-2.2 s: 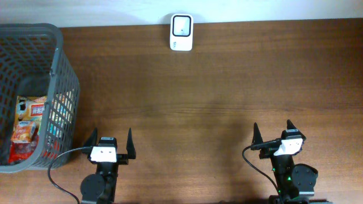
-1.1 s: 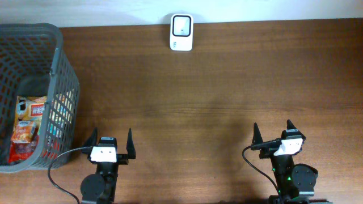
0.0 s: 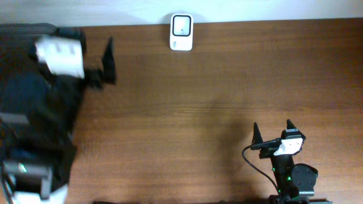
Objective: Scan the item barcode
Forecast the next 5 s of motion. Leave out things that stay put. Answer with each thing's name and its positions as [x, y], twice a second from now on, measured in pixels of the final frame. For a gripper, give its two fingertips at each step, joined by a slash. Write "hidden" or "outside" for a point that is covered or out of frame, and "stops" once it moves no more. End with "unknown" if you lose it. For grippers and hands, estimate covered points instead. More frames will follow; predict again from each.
yellow snack bag: hidden [31, 117] [31, 117] [31, 117] [27, 102] [61, 63] [171, 70] [214, 95] [218, 98] stops
orange tissue pack: hidden hidden hidden [23, 132] [27, 127] [33, 118] [33, 118] [33, 118] [33, 118] [33, 118] [33, 110]
left gripper: [41, 37]/[111, 37] [33, 78]/[65, 74] [30, 102]/[43, 95] [31, 108]/[43, 102] [22, 95]/[32, 87] [53, 59]/[57, 47] [170, 65]/[177, 59] [181, 62]/[194, 63] [66, 71]/[78, 66] [22, 102]/[34, 97] [28, 109]/[41, 104]

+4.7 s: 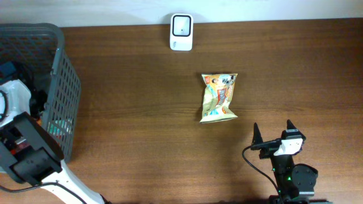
orange tissue pack: [33, 118] [33, 105] [166, 50] [188, 90] [193, 97] [193, 97] [193, 97] [193, 97] [194, 98] [196, 98] [198, 99]
teal tissue pack: [58, 127] [58, 127] [58, 127] [58, 127] [58, 127] [58, 127] [69, 103] [127, 51] [178, 94] stops
red snack bag: [26, 146] [26, 146] [26, 146] [26, 146] [26, 146] [26, 146] [26, 146] [26, 146] [26, 146] [26, 146] [24, 138]
left gripper: [30, 118]/[42, 114] [27, 103]/[41, 97] [164, 57]/[164, 41] [178, 62]/[189, 60] [51, 62]/[63, 55] [30, 113]/[42, 110] [50, 103]/[61, 97] [121, 57]/[127, 43] [153, 91]/[168, 91] [62, 88]/[76, 79] [10, 93]/[21, 80]

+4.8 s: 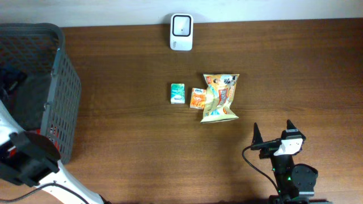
yellow snack bag: [220, 99] [220, 99] [220, 99] [220, 99] [220, 99] [220, 99] [221, 101] [222, 105] [223, 110] [225, 121] [227, 126]
red snack bag: [26, 146] [19, 124] [38, 105] [130, 97] [160, 93] stops
left gripper: [11, 91]/[24, 76] [6, 98]/[17, 87] [29, 100]/[38, 92] [128, 88]/[140, 86] [152, 63]/[156, 47] [132, 49]/[129, 25] [125, 48]/[120, 23] stops
right gripper: [255, 122]/[289, 120] [255, 122]/[289, 120] [255, 122]/[289, 120] [255, 122]/[289, 120] [255, 122]/[289, 120] [241, 141]/[271, 121] [229, 141]/[256, 120] [222, 128]/[247, 119] [216, 116]/[238, 118] [219, 111]/[240, 113] [223, 109]/[245, 111]

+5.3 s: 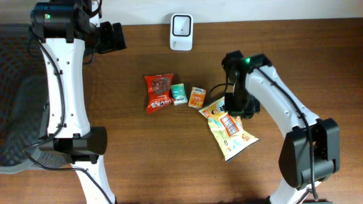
yellow snack bag: [229, 128] [233, 123] [238, 116] [244, 114] [251, 112] [243, 98] [232, 80] [234, 86] [237, 92] [241, 96] [255, 97]
right gripper: [228, 113]/[250, 116] [233, 117]/[254, 119] [238, 106]/[259, 108] [230, 109]/[248, 110] [219, 116]/[234, 115] [224, 98]/[233, 95] [234, 74]/[236, 69] [231, 81]/[239, 79] [228, 88]/[242, 89] [228, 92]/[245, 93] [236, 84]/[245, 77]

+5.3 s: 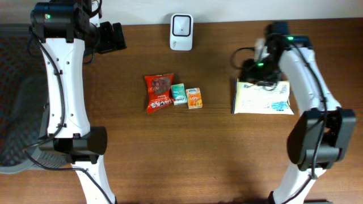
yellow snack bag: [263, 97] [263, 97] [263, 97] [263, 97] [265, 99] [269, 101] [273, 103] stops
orange tissue pack: [194, 98] [204, 100] hidden [212, 99] [216, 99] [223, 99] [230, 99] [232, 97] [234, 95] stops
teal tissue pack: [179, 94] [179, 94] [179, 94] [179, 94] [179, 94] [179, 94] [179, 94] [192, 98] [201, 100] [197, 100] [200, 99]
right gripper: [240, 79]/[245, 67] [210, 100]/[225, 100] [199, 112]/[213, 107] [209, 106]/[214, 100] [215, 102]/[220, 98] [215, 101]/[226, 100] [214, 100]/[233, 102] [210, 99]/[220, 97] [205, 97]/[209, 92] [204, 92]/[209, 86] [188, 100]/[203, 98]

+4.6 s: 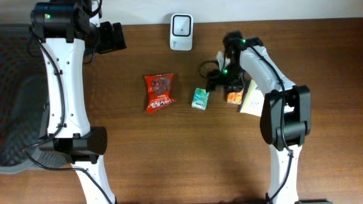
teal tissue pack: [200, 99] [200, 99] [179, 96] [191, 95] [192, 92] [182, 90] hidden [194, 75] [189, 90] [196, 92] [206, 90]
right gripper: [207, 90]/[214, 83] [183, 103]/[201, 102] [183, 80]/[190, 71] [183, 93]/[196, 88] [183, 93]/[196, 89] [192, 90]/[197, 83] [171, 100]/[184, 93] [187, 78]/[193, 73] [207, 82]/[218, 84] [212, 84]/[223, 88] [214, 85]/[223, 87]

